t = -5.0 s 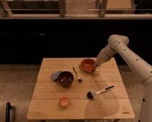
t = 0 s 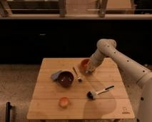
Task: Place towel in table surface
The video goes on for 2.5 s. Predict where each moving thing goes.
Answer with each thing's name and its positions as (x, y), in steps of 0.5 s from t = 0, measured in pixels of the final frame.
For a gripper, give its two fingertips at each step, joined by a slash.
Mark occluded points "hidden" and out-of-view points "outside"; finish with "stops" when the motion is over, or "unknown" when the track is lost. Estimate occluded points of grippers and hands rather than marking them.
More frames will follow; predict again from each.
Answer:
small gray towel: (88, 71) (87, 72) (89, 74) (89, 80) (89, 83) (89, 85)
robot's right gripper: (89, 69)/(88, 69) (88, 71)/(88, 70) (89, 73)/(88, 73) (90, 78)/(89, 78) (92, 84)/(88, 80) (96, 88)/(85, 78)

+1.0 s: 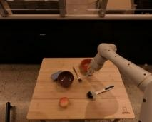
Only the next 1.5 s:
small gray towel: (89, 74) (89, 80) (89, 83) (89, 85)
robot's right gripper: (89, 73)/(88, 73) (90, 78)/(89, 78) (92, 84)/(88, 80) (96, 88)/(85, 78)

